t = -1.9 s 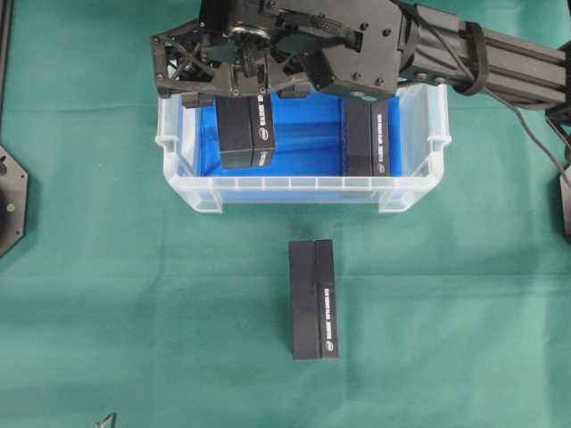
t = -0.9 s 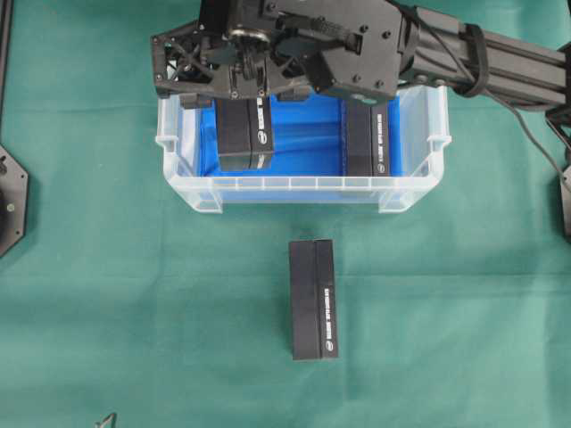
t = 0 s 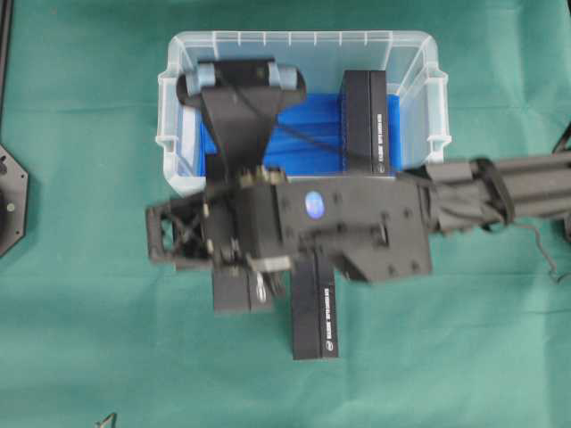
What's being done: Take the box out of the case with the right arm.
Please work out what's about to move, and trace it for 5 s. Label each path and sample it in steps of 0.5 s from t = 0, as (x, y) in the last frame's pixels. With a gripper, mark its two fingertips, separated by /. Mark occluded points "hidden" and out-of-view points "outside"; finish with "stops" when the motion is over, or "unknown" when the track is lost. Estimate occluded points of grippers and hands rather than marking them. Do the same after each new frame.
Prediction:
black camera box: (239, 234) (246, 272) (247, 283) (239, 294) (237, 299) (238, 301) (238, 303) (234, 301) stops
robot's right gripper: (204, 222)/(264, 224) (211, 274)/(272, 275) (212, 271)/(272, 273) (209, 287)/(265, 288) (210, 298)/(258, 300) (210, 294)/(257, 297) (213, 297)/(260, 300) (203, 299)/(263, 302) (206, 293)/(267, 296) (202, 267)/(270, 268) (231, 278)/(299, 276)

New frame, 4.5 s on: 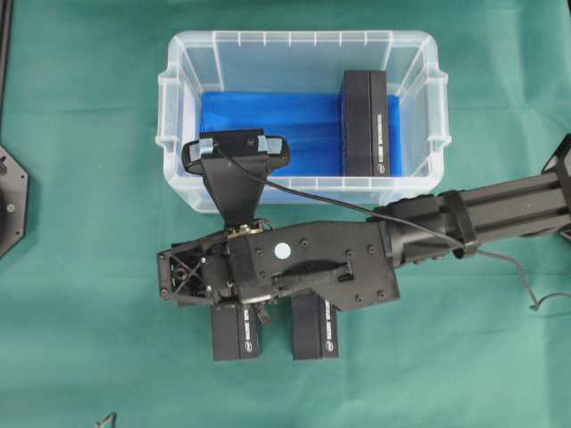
robot's right gripper: (202, 267)/(270, 268) (231, 278)/(299, 276) (343, 275)/(412, 276) (471, 256)/(539, 256) (504, 245)/(569, 244) (498, 196)/(564, 195) (496, 109)/(559, 108) (496, 102)/(559, 101) (496, 103)/(558, 102) (485, 96)/(548, 95) (410, 88)/(473, 83)

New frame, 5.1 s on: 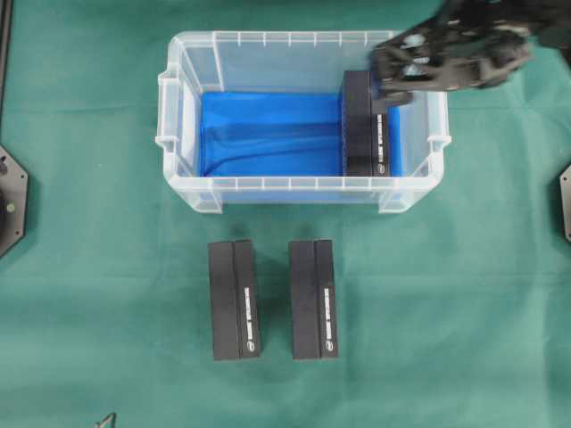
robot's right gripper: (391, 88)/(454, 83) (330, 96)/(393, 90) (336, 97)/(399, 91) (342, 102)/(405, 97) (340, 101)/(403, 97) (340, 102)/(403, 97) (340, 102)/(403, 97) (339, 101)/(402, 97) (339, 102)/(402, 97) (339, 103)/(401, 99) (342, 110)/(403, 107)

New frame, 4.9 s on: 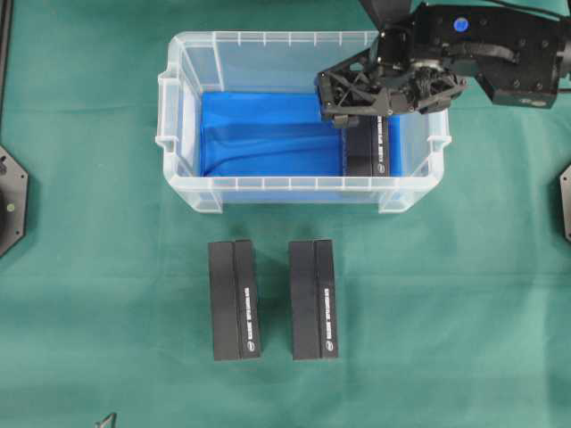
black camera box: (365, 126) (366, 125) (366, 125) (367, 125) (372, 120) (377, 114) (385, 102) (393, 87) (399, 78) stops
robot's right gripper: (342, 108)/(403, 105) (338, 119)/(396, 117) (334, 124)/(392, 122) (340, 124)/(383, 124) (339, 123)/(382, 123) (351, 101)/(398, 101) (367, 71)/(420, 72) (376, 53)/(433, 54) stops

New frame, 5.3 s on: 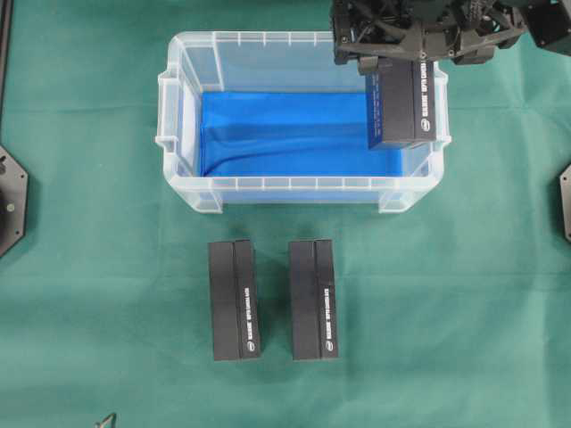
black camera box: (399, 78) (402, 138) (405, 199) (405, 236) (403, 266) (402, 297) (402, 304) (398, 311) (398, 311) (394, 306) (394, 306)
robot's right gripper: (376, 52)/(433, 53) (375, 81)/(433, 81) (380, 164)/(440, 163) (394, 268)/(456, 267) (392, 273)/(454, 272) (385, 281)/(442, 279) (383, 294)/(432, 293) (381, 299)/(427, 301) (377, 300)/(431, 302) (373, 298)/(434, 301) (382, 277)/(451, 280)

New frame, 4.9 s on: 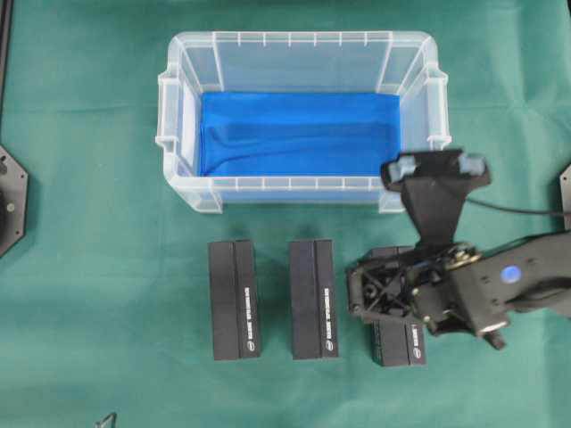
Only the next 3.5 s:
robot's right gripper: (377, 285)/(443, 288) (387, 266)/(459, 268) (430, 251)/(502, 255) (502, 234)/outside (498, 181)/(569, 184) (506, 107)/outside stops

